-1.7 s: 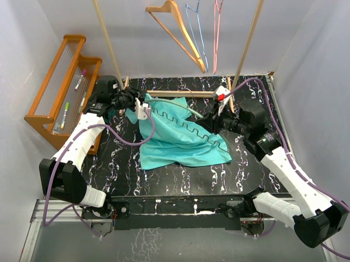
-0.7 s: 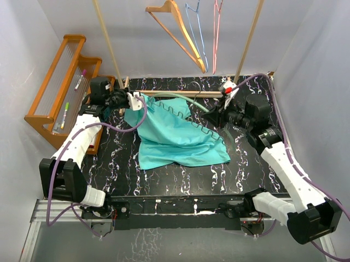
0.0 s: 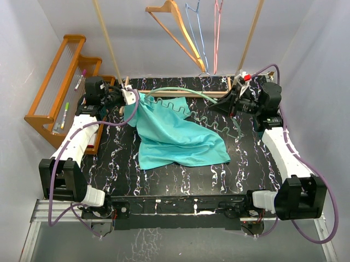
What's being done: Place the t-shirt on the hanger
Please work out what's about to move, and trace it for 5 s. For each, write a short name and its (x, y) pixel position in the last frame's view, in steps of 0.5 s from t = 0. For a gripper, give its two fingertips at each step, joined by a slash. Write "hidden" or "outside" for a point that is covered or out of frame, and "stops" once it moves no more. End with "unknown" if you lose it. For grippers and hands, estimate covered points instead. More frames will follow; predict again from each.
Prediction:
green hanger with wavy bar: (196, 107) (194, 111) (193, 114) (194, 114) (194, 113) (193, 115) (190, 115) (188, 115) (187, 116) (185, 117) (184, 118)
robot's left gripper: (135, 91)/(136, 92) (137, 92)/(137, 93) (139, 93)/(139, 94) (140, 98)/(140, 99) (139, 97)/(139, 97) (139, 97)/(140, 98) (143, 96)/(143, 97) (144, 92)/(144, 93) (143, 90)/(144, 91) (144, 92)/(145, 93) (147, 92)/(147, 93)
robot's right gripper: (208, 106)/(209, 105) (208, 109)/(209, 108) (203, 114)/(204, 112) (204, 109)/(205, 107) (204, 113)/(205, 111) (204, 116)/(205, 114) (199, 116)/(200, 115) (197, 117)/(198, 115) (198, 117)/(198, 115) (194, 118)/(195, 116) (193, 119)/(194, 117)

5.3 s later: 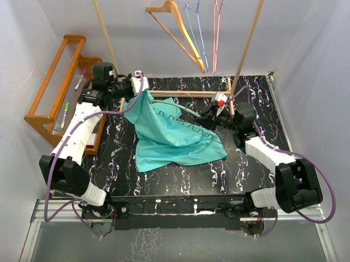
green hanger with wavy bar: (184, 118) (183, 120) (183, 122) (182, 123) (181, 125) (180, 126) (178, 128) (176, 130) (177, 130) (179, 129) (181, 127)
robot's left gripper: (147, 89)/(147, 90) (148, 86)/(148, 87) (146, 99)/(146, 100) (140, 99)/(140, 100) (136, 103)/(139, 112) (133, 105)/(136, 114) (133, 110)/(136, 119) (115, 116)/(120, 122) (115, 134)/(120, 139) (122, 134)/(126, 138) (120, 127)/(124, 131)
robot's right gripper: (192, 118)/(193, 117) (189, 120)/(190, 118) (191, 119)/(192, 117) (190, 121)/(191, 119) (189, 123)/(190, 121) (189, 123)/(190, 121) (189, 125)/(189, 123) (188, 128)/(189, 126) (189, 129)/(190, 127) (191, 127)/(192, 125) (192, 127)/(192, 125)

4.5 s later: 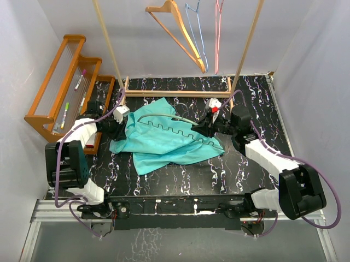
green hanger with wavy bar: (179, 129) (182, 127) (184, 124) (192, 127) (196, 130) (196, 131) (196, 132) (196, 132) (197, 131) (197, 130) (196, 128)
robot's left gripper: (122, 134)/(126, 137) (120, 127)/(124, 130) (130, 129)/(131, 130) (145, 116)/(145, 116) (166, 120)/(168, 123) (155, 98)/(163, 108) (129, 109)/(133, 118) (128, 112)/(132, 122) (132, 113)/(134, 123) (135, 115)/(136, 122) (138, 120)/(138, 121)
robot's right gripper: (191, 127)/(192, 125) (192, 127)/(192, 125) (194, 125)/(195, 123) (203, 128)/(204, 126) (207, 132)/(208, 129) (206, 132)/(207, 130) (205, 133)/(206, 130) (205, 131)/(206, 129) stops

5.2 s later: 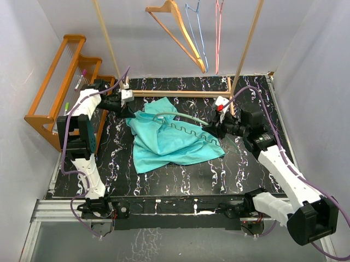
green hanger with wavy bar: (196, 128) (193, 123) (190, 119) (188, 119) (186, 119) (185, 119) (185, 115) (185, 114) (186, 114) (186, 113) (186, 110)
robot's left gripper: (136, 116)/(136, 117) (137, 114)/(137, 115) (138, 113)/(138, 114) (139, 114)/(139, 114) (144, 114)/(144, 115) (143, 111)/(143, 112) (143, 112)/(143, 113) (143, 114)/(143, 115) (144, 117)/(144, 118) (147, 111)/(147, 112) (148, 112)/(148, 112)
robot's right gripper: (202, 127)/(203, 125) (199, 119)/(200, 117) (196, 118)/(197, 116) (193, 120)/(194, 117) (188, 119)/(189, 116) (188, 119)/(188, 117) (185, 115)/(185, 113) (186, 114)/(186, 112) (186, 111)/(187, 109) (184, 112)/(184, 110) (184, 109)/(184, 106)

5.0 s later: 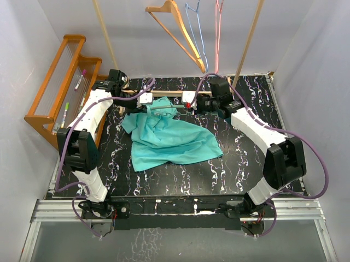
green hanger with wavy bar: (186, 110) (186, 112) (187, 113) (187, 113) (188, 113) (186, 114) (185, 115) (184, 117) stops
robot's left gripper: (148, 112)/(148, 112) (150, 111)/(150, 112) (151, 115)/(151, 116) (151, 108)/(152, 114) (152, 111)/(152, 114) (151, 115)/(152, 117) (156, 116)/(156, 120) (158, 112)/(159, 121) (153, 105)/(157, 122) (147, 106)/(152, 123) (142, 98)/(150, 112)
robot's right gripper: (184, 109)/(184, 106) (183, 111)/(183, 108) (184, 115)/(184, 112) (184, 112)/(184, 109) (185, 110)/(185, 107) (184, 110)/(184, 108) (183, 112)/(183, 109) (182, 113)/(182, 110) stops

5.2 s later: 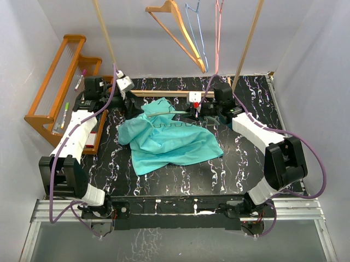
teal t-shirt: (164, 139) (164, 139) (164, 139) (164, 139) (164, 139) (163, 139) (161, 139) (157, 139) stops
robot's left gripper: (138, 98)/(145, 111) (138, 110)/(141, 118) (140, 114)/(142, 118) (142, 115)/(142, 116) (146, 116)/(146, 117) (153, 114)/(153, 115) (160, 110)/(160, 111) (164, 105)/(164, 105) (156, 102)/(156, 102) (149, 103)/(149, 104) (152, 107)/(153, 108)

